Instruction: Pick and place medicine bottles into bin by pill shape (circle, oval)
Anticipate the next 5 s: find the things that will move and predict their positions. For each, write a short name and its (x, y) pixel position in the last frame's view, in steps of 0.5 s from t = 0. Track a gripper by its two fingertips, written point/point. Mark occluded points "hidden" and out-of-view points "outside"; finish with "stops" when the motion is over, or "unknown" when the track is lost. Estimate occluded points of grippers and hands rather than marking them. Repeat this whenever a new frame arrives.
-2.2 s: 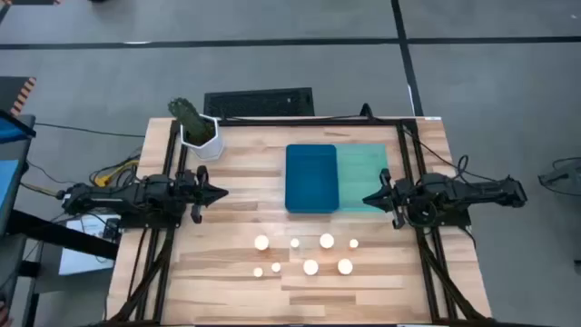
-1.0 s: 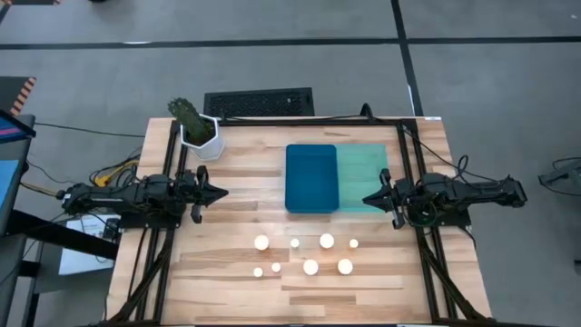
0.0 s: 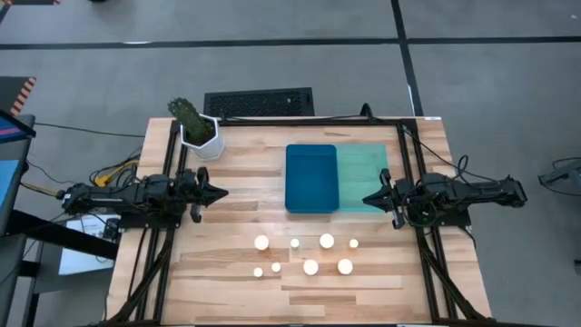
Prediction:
robot's left gripper: (228, 193)/(228, 193) (228, 185)/(228, 185) (216, 163)/(214, 164) (195, 143)/(187, 148) (221, 143)/(220, 152) (227, 142)/(227, 152) (226, 139)/(227, 149) (227, 138)/(229, 147) (237, 142)/(241, 151) stops
robot's right gripper: (363, 202)/(362, 200) (364, 200)/(363, 198) (367, 192)/(366, 191) (394, 161)/(390, 156) (378, 209)/(375, 201) (376, 239)/(376, 230) (358, 215)/(355, 208) (370, 198)/(368, 186) (381, 221)/(382, 207) (371, 242)/(371, 227) (356, 251)/(356, 235)

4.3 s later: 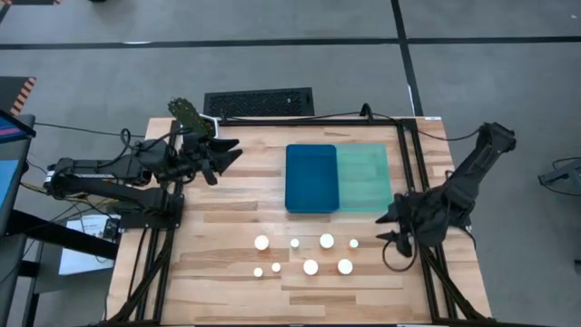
small amber medicine bottle: (353, 245) (353, 245) (353, 245) (353, 245) (353, 242) (353, 226) (354, 181) (351, 171) (348, 162) stops
robot's right gripper: (375, 239)/(375, 225) (359, 248)/(359, 233) (353, 253)/(353, 238) (351, 249)/(352, 235) (351, 246)/(352, 238) (351, 226)/(352, 219) (354, 170)/(358, 164) (345, 155)/(349, 149) (345, 155)/(348, 150) (342, 159)/(345, 154) (341, 161)/(346, 153)

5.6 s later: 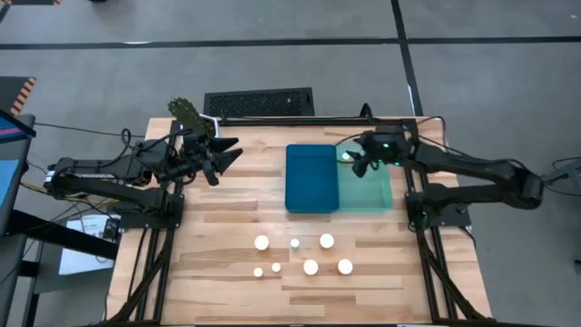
large amber medicine bottle: (345, 267) (345, 267) (345, 267) (345, 267) (345, 267) (345, 266) (342, 249) (335, 209) (324, 171) (309, 159) (300, 158)
robot's right gripper: (346, 152)/(353, 141) (354, 195)/(355, 182) (356, 247)/(357, 232) (350, 270)/(349, 250) (344, 276)/(343, 256) (344, 275)/(343, 257) (339, 267)/(339, 255) (334, 228)/(336, 215) (321, 175)/(325, 163) (298, 163)/(302, 152) (294, 163)/(299, 153)

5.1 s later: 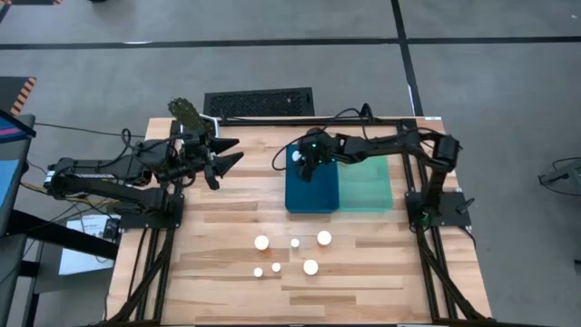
robot's right gripper: (294, 163)/(299, 153) (293, 164)/(298, 154) (294, 163)/(299, 152) (294, 154)/(299, 143) (335, 178)/(340, 166) (350, 231)/(354, 217) (330, 241)/(331, 225) (318, 242)/(319, 227) (320, 242)/(322, 227) stops

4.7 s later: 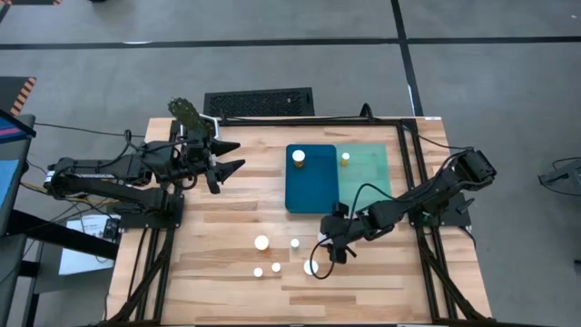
large amber medicine bottle: (324, 239) (324, 239) (324, 238) (323, 238) (324, 205) (324, 173) (321, 159) (315, 156) stops
robot's right gripper: (321, 246)/(323, 226) (322, 249)/(324, 230) (321, 246)/(323, 229) (321, 245)/(322, 232) (314, 241)/(315, 228) (318, 189)/(322, 176) (314, 159)/(320, 149) (311, 160)/(317, 151) stops

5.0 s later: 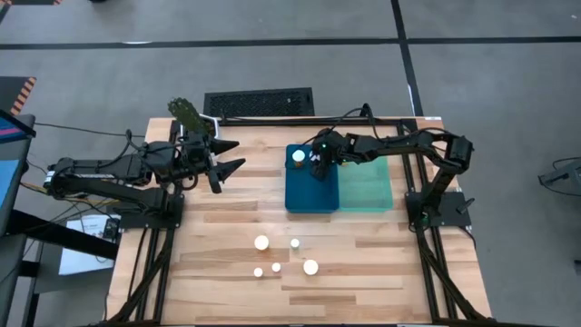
large amber medicine bottle: (310, 268) (310, 268) (310, 268) (310, 268) (310, 268) (311, 268) (311, 267) (312, 267) (312, 266) (309, 268) (308, 244)
robot's left gripper: (239, 143)/(245, 159) (239, 144)/(245, 159) (239, 144)/(245, 159) (243, 152)/(246, 169) stops
robot's right gripper: (312, 163)/(317, 153) (311, 164)/(318, 151) (319, 156)/(327, 142) (326, 227)/(334, 211) (312, 268)/(317, 251) (304, 270)/(308, 253) (305, 276)/(309, 259) (305, 274)/(310, 258) (307, 271)/(310, 259) (303, 273)/(306, 261) (301, 248)/(304, 235)

